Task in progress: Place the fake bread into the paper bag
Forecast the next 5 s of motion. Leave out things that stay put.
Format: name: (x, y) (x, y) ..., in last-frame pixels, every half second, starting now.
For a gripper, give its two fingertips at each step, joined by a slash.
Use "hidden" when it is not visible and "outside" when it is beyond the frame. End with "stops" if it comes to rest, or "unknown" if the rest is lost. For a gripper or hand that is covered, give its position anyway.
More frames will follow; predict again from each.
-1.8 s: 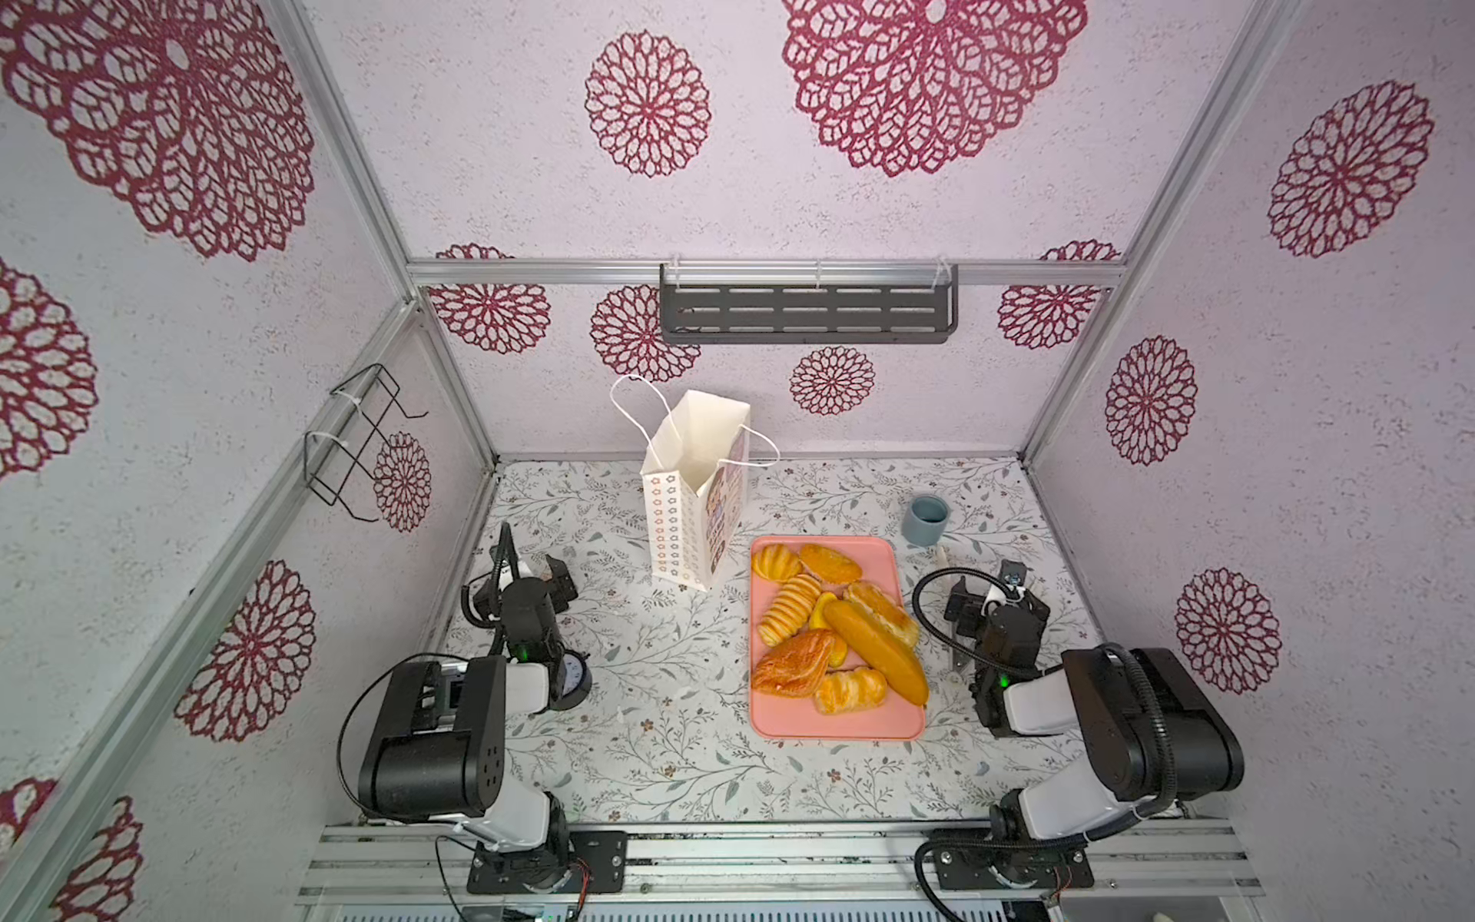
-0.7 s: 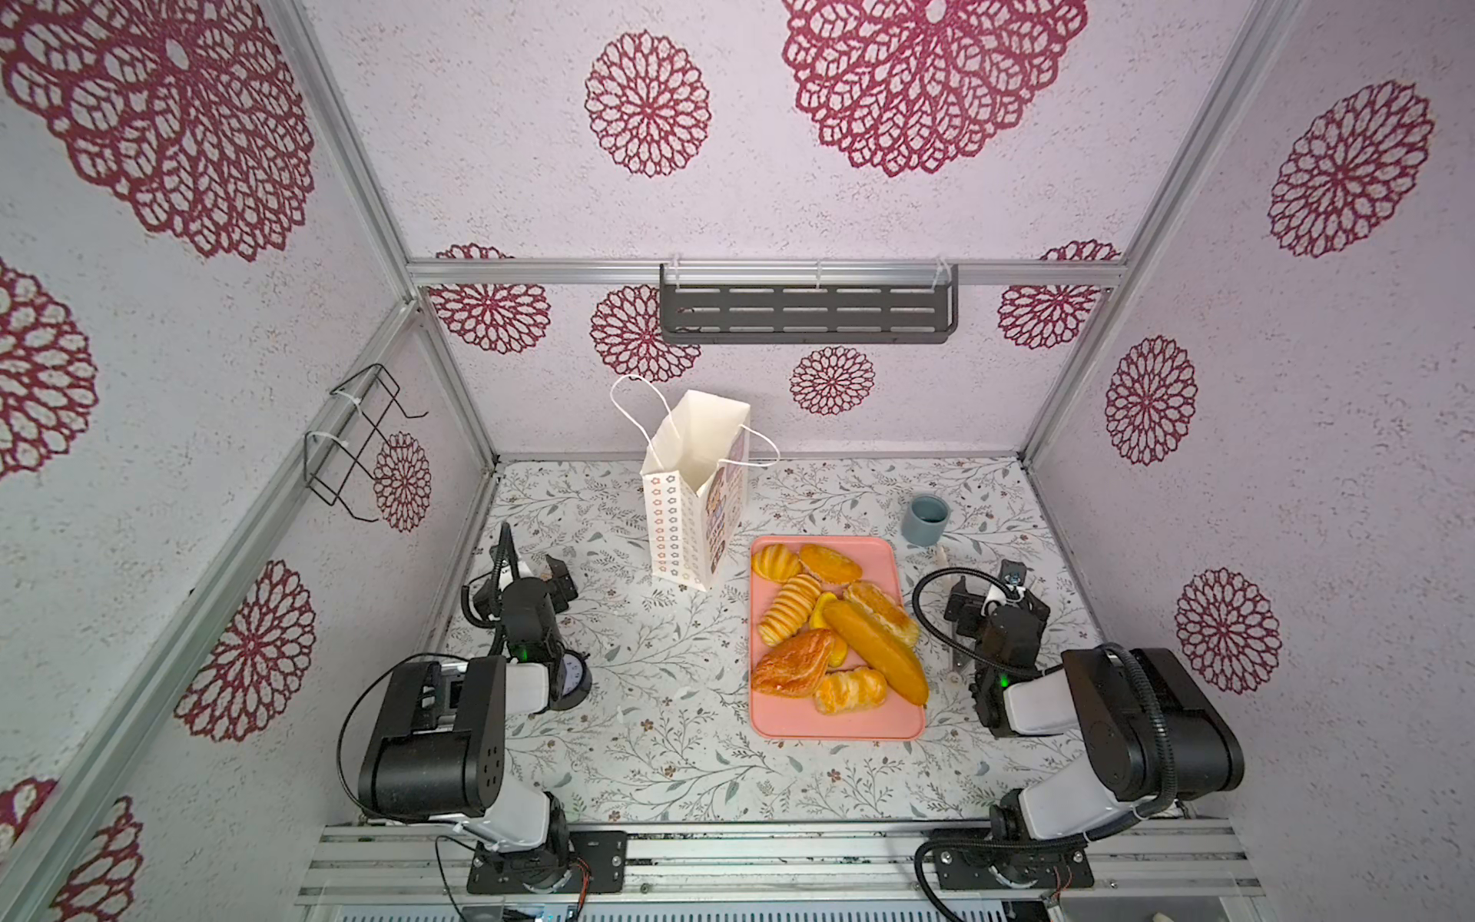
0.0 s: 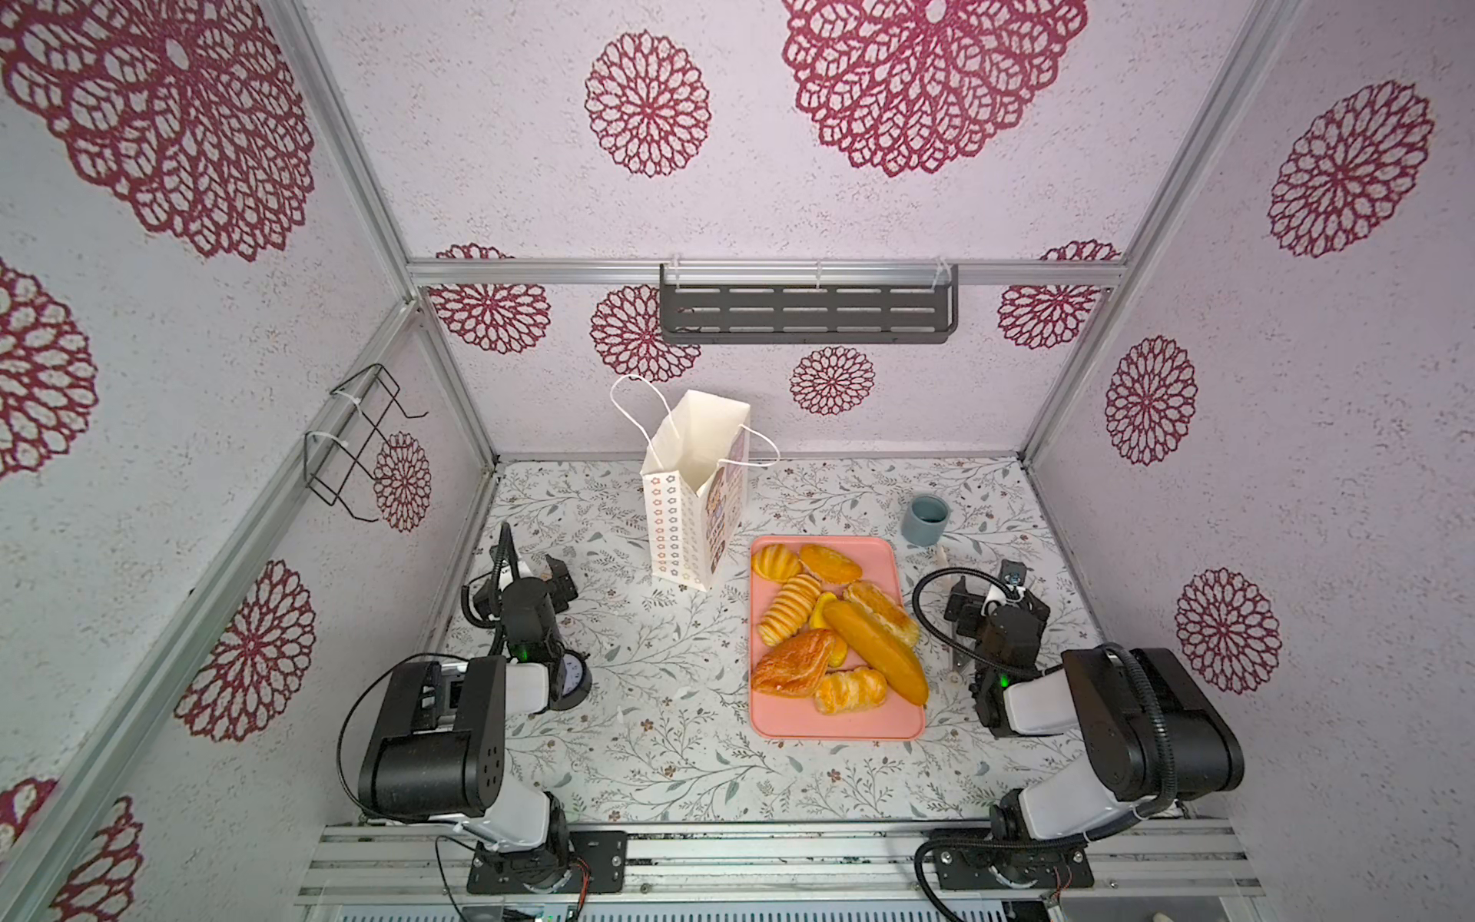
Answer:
white paper bag: (696, 489) (696, 489) (696, 489) (696, 489) (696, 489) (696, 489) (696, 489) (688, 493) (666, 531) (661, 585) (675, 597)
robot's left gripper: (490, 582)/(546, 560) (490, 582)/(547, 560) (491, 583)/(548, 560) (463, 516)/(524, 488) (529, 446)/(587, 426) (626, 446)/(681, 439) (643, 449)/(683, 447) (658, 457)/(660, 457) (631, 507)/(633, 506) (622, 567)/(624, 567) (619, 586)/(645, 574)
robot's right gripper: (963, 580)/(1023, 592) (963, 580)/(1023, 592) (965, 579)/(1026, 592) (1020, 507)/(1078, 535) (968, 541)/(1005, 554) (926, 563)/(969, 577) (923, 576)/(957, 589) (924, 578)/(953, 590) (924, 582)/(969, 601) (949, 595)/(1007, 625) (952, 618)/(1009, 651)

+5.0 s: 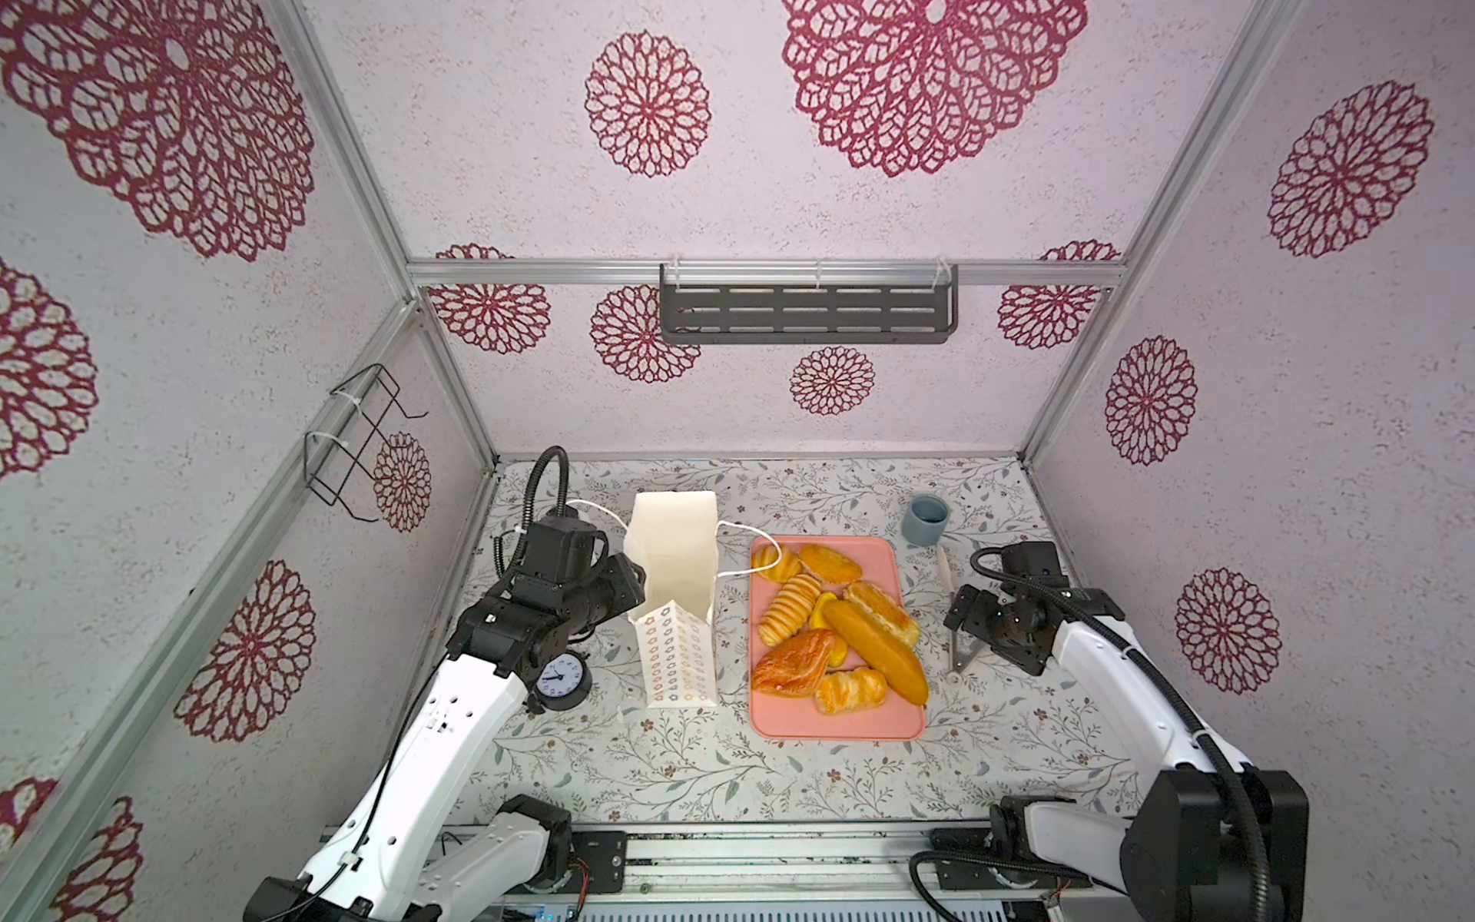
metal tongs with white tips: (968, 615) (968, 615) (975, 614) (987, 597) (992, 551) (950, 494) (941, 484) (932, 474) (922, 474) (906, 475) (892, 468)
robot's left gripper: (619, 586)/(645, 574) (593, 579)/(650, 553) (565, 554)/(627, 528) (553, 520)/(622, 498) (713, 474)/(781, 470) (850, 475)/(904, 474) (907, 472)/(946, 474) (935, 469)/(953, 472) (942, 471)/(949, 472) (916, 480)/(922, 478) (904, 464)/(910, 462)
robot's right gripper: (952, 618)/(1009, 651) (940, 629)/(991, 657) (945, 632)/(988, 655) (970, 639)/(988, 649) (966, 576)/(979, 584) (928, 516)/(933, 519) (914, 502)/(914, 504) (907, 495)/(906, 497) (899, 509)/(901, 515) (891, 524)/(895, 523) (863, 528)/(865, 526)

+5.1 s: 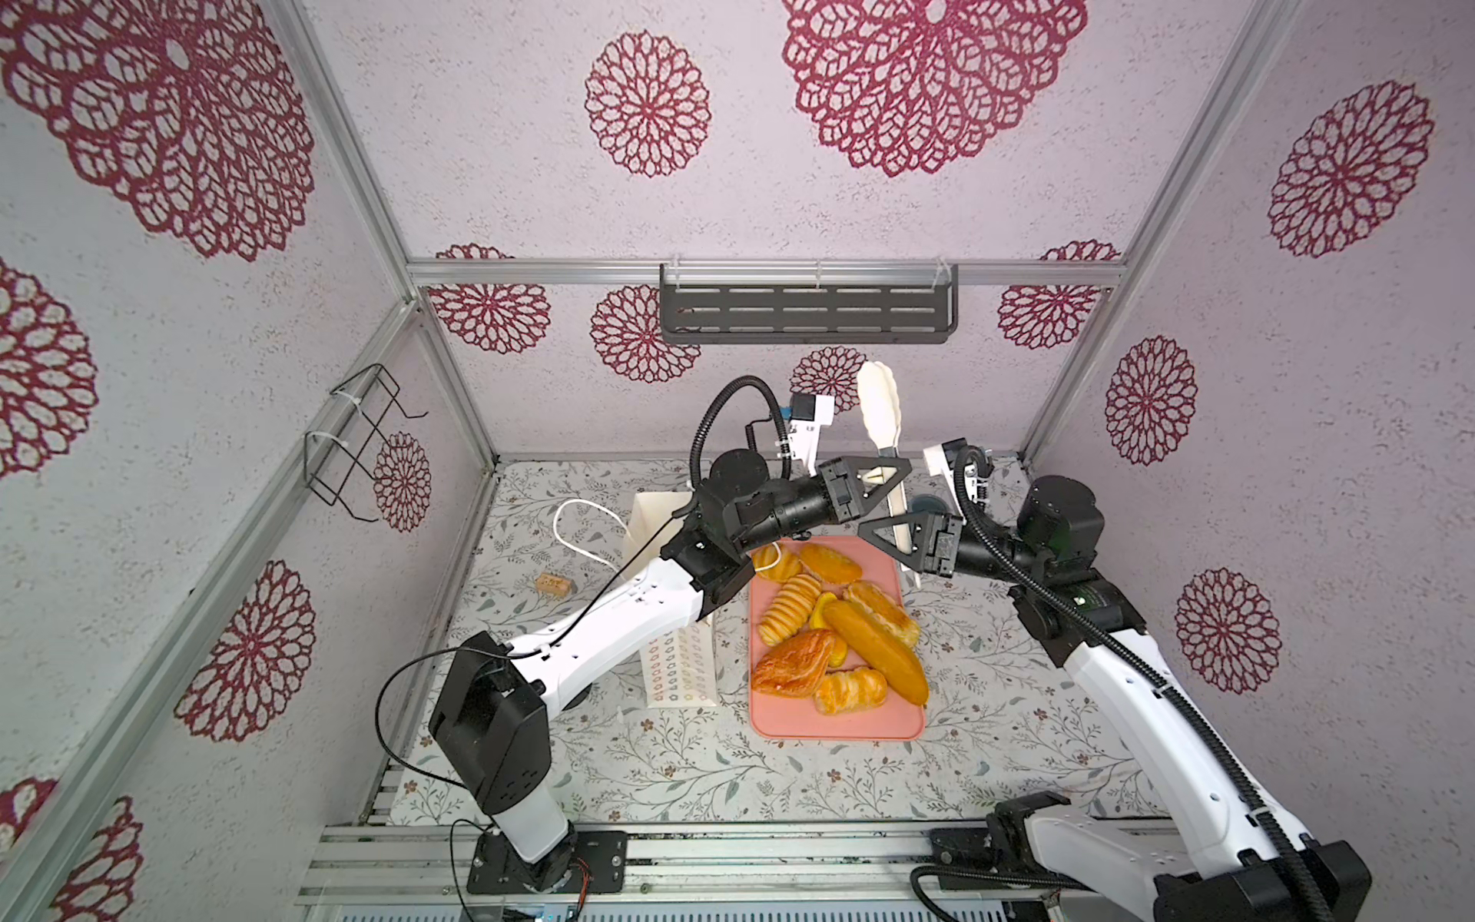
metal tongs with white tips: (890, 468) (887, 470) (907, 484) (922, 527) (900, 589) (886, 637) (886, 658) (880, 656) (868, 644) stops
robot's left gripper: (903, 467)/(909, 465) (902, 472)/(907, 470) (871, 474)/(903, 462) (704, 458)/(770, 446) (557, 535)/(632, 516) (569, 564)/(637, 544) (583, 575)/(648, 555) (587, 572)/(650, 551) stops
robot's right gripper: (860, 528)/(861, 527) (857, 525)/(859, 524) (866, 537)/(872, 537) (909, 575)/(926, 578) (902, 634)/(923, 634) (893, 692)/(919, 685) (900, 709)/(931, 701) (896, 705)/(923, 697) (886, 689)/(907, 683) (877, 681)/(902, 673) (882, 679)/(898, 674)

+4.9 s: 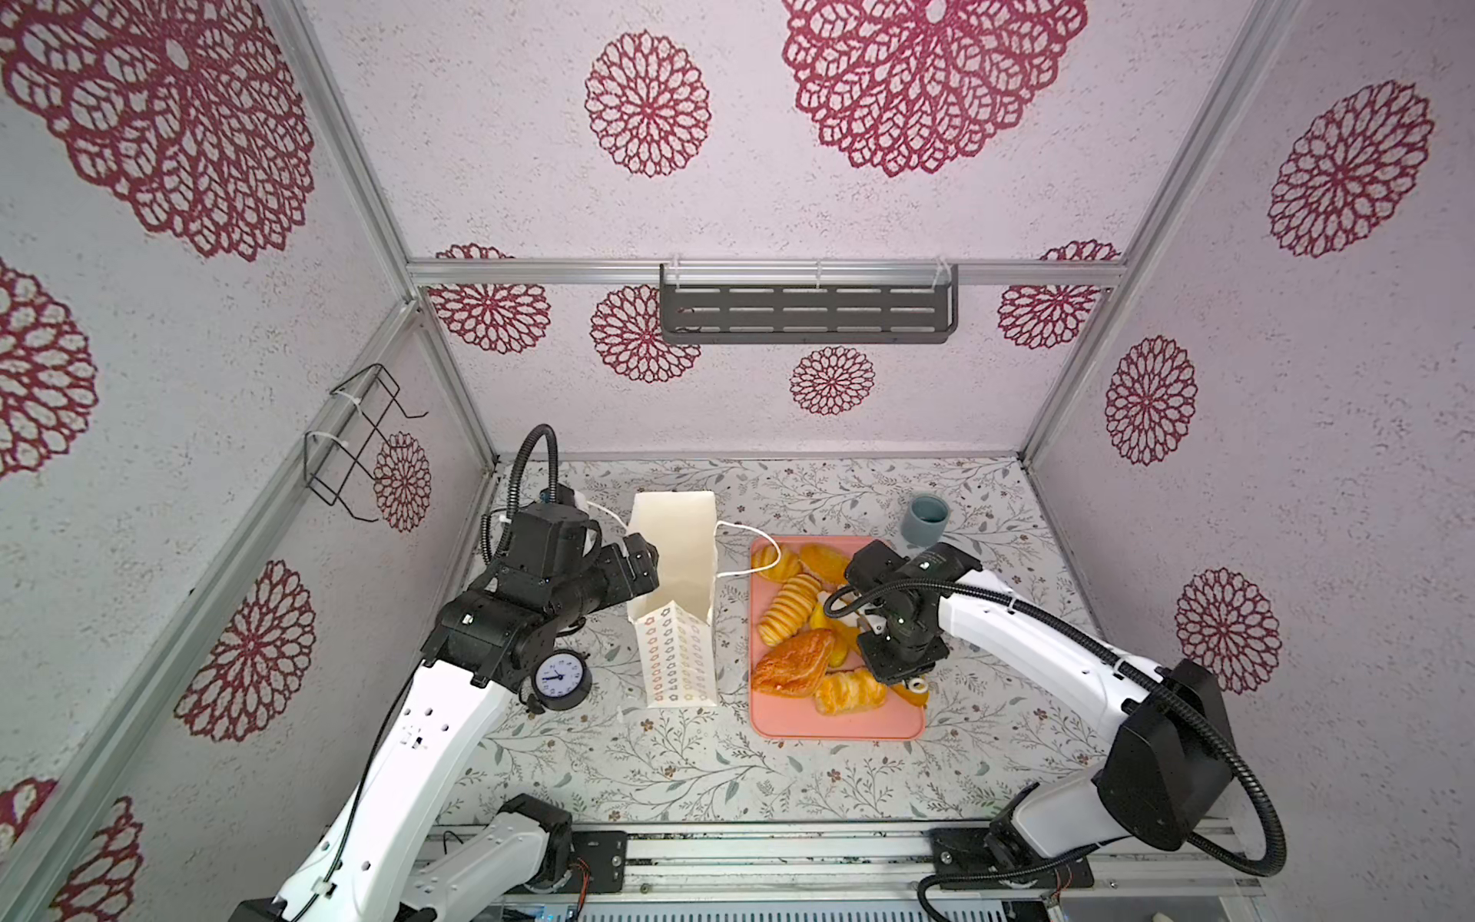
metal tongs with white tips: (867, 638) (872, 608) (876, 555) (879, 496) (806, 440) (755, 496) (750, 526) (795, 534) (868, 548) (899, 608) (898, 656)
long baguette loaf: (873, 652) (863, 621) (852, 562) (839, 496) (748, 432) (702, 495) (698, 536) (698, 554) (696, 574) stops
robot's left gripper: (595, 575)/(655, 553) (594, 569)/(655, 546) (603, 564)/(652, 546) (620, 570)/(654, 557) (640, 569)/(649, 565) (644, 563)/(646, 562) (644, 561)/(646, 560) (646, 559)/(648, 558) (648, 556)/(650, 555) (631, 555)/(670, 542) (622, 563)/(673, 546)
robot's right gripper: (882, 680)/(898, 674) (873, 653)/(888, 648) (874, 621)/(890, 617) (871, 547)/(887, 544) (782, 475)/(794, 474) (732, 557)/(744, 555) (740, 578)/(752, 575) (747, 569)/(767, 565) (846, 562)/(864, 561) (881, 676)/(896, 678) (888, 712)/(903, 715)

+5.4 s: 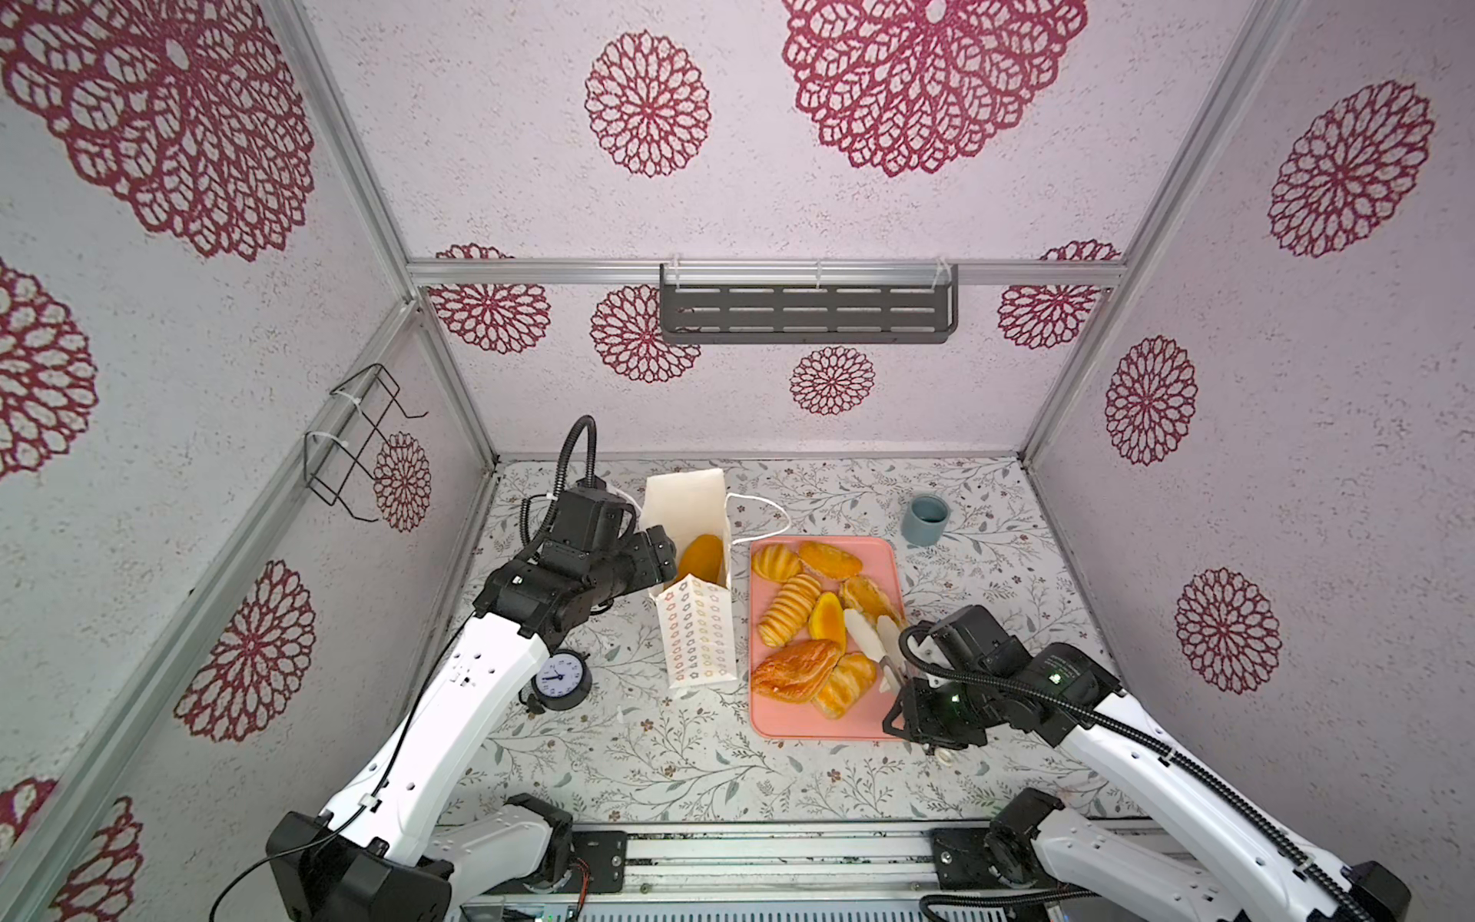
metal tongs with white tips: (892, 675) (891, 683) (901, 685) (898, 693) (892, 698) (901, 686) (921, 648) (906, 554) (780, 482) (747, 524) (747, 524)
small twisted bread roll: (844, 685) (844, 685) (844, 685) (842, 684) (841, 682) (850, 662) (868, 614) (853, 503) (720, 435) (694, 484) (696, 486)
robot's right gripper: (884, 728)/(905, 732) (874, 745)/(895, 751) (885, 733)/(905, 746) (880, 742)/(900, 759) (874, 739)/(888, 751) (882, 735)/(894, 745) (897, 702)/(910, 711) (894, 588)/(906, 594) (755, 537)/(769, 536) (747, 574)/(762, 570) (744, 574)/(766, 568)

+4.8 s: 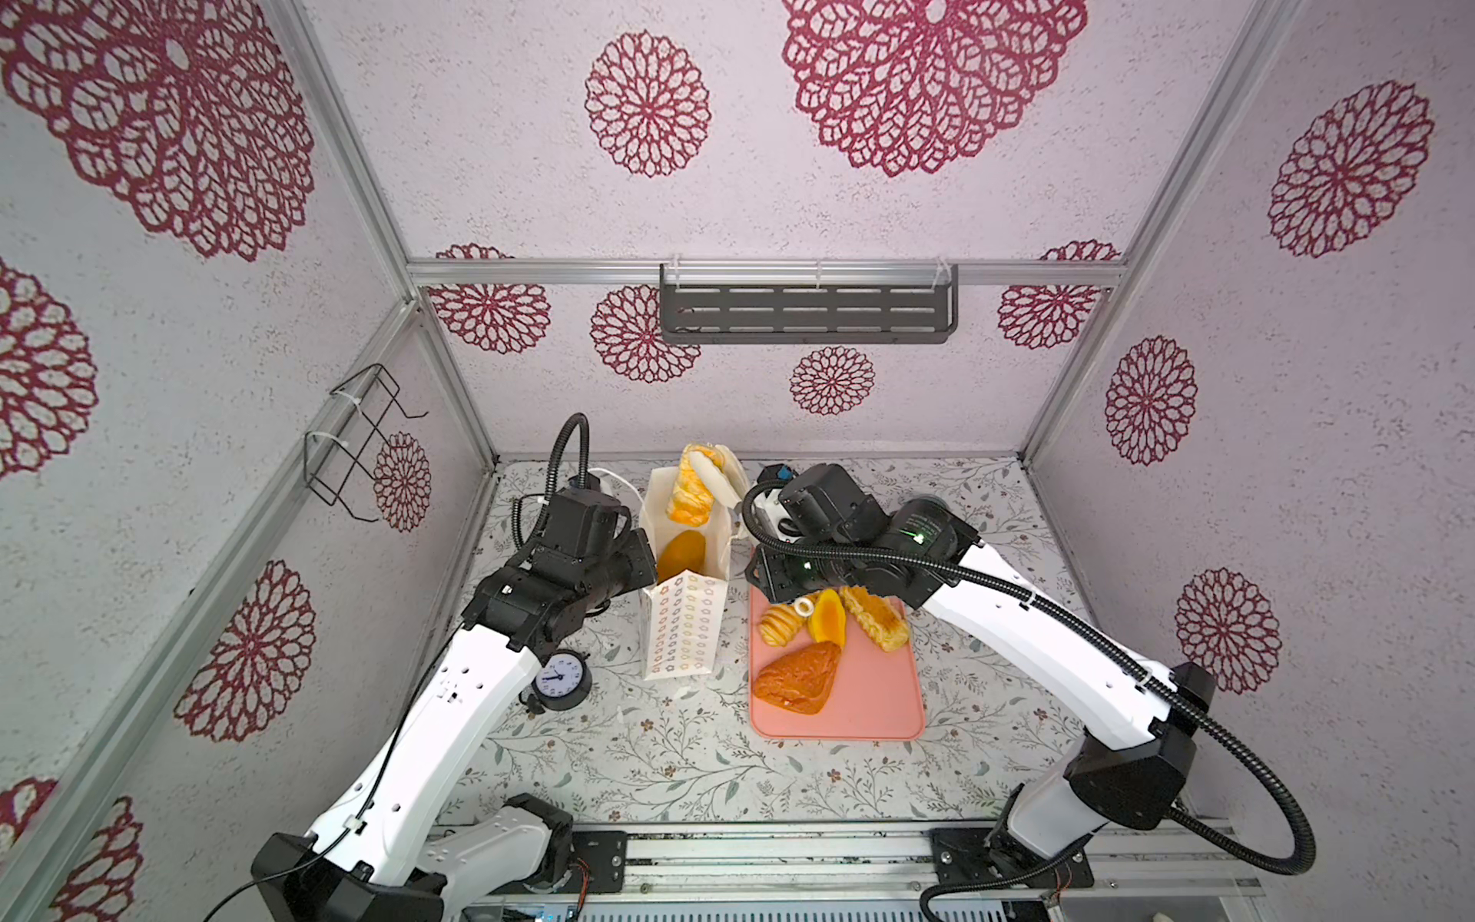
metal tongs with white tips: (747, 526) (747, 521) (862, 560) (883, 685) (862, 717) (848, 713) (855, 694) (877, 655) (883, 528) (761, 499) (734, 520)
triangular orange pastry: (797, 678) (797, 678) (797, 678) (797, 678) (797, 678) (796, 677) (803, 655) (823, 604) (837, 456) (708, 436) (681, 465)
robot's left gripper: (644, 553)/(646, 553) (637, 555)/(648, 551) (608, 562)/(664, 543) (612, 563)/(668, 544) (612, 566)/(668, 546) (612, 570)/(667, 550) (613, 570)/(667, 550) (622, 564)/(659, 550) (634, 561)/(653, 554) (644, 556)/(649, 553) (645, 555)/(648, 554)
robot's right gripper: (747, 575)/(764, 570) (745, 572)/(767, 566) (846, 613)/(867, 611) (871, 743)/(895, 747) (853, 773)/(880, 782) (832, 761)/(853, 769) (838, 759)/(850, 765) (856, 714)/(868, 718) (858, 578)/(873, 580) (749, 545)/(765, 541) (741, 570)/(757, 562)

